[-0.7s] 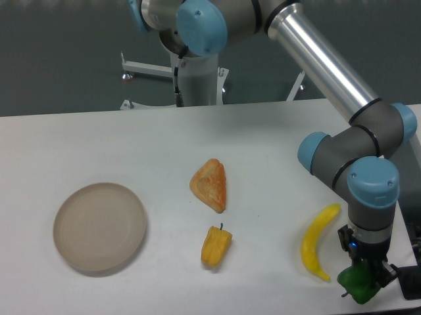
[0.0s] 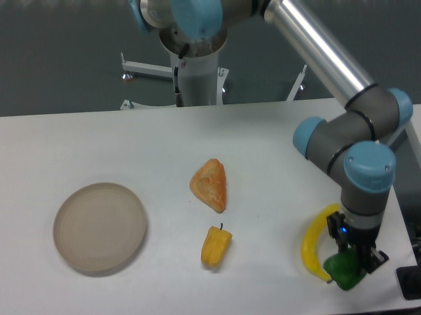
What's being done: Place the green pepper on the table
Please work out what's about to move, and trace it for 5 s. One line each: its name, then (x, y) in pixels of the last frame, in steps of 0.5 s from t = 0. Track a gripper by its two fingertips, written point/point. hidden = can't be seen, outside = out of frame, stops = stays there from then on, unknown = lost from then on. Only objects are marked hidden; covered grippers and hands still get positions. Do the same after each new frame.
green pepper: (344, 270) (329, 223) (315, 184) (305, 173) (296, 161) (290, 155) stops
gripper: (359, 272)/(347, 261) (337, 223)/(326, 213) (325, 181)/(316, 171) (310, 163)/(302, 153) (301, 155)/(292, 147) (299, 155)/(290, 146) (299, 155)/(290, 146) (301, 156)/(290, 145) (316, 160)/(292, 138) (334, 165)/(307, 143) (349, 185)/(320, 162)

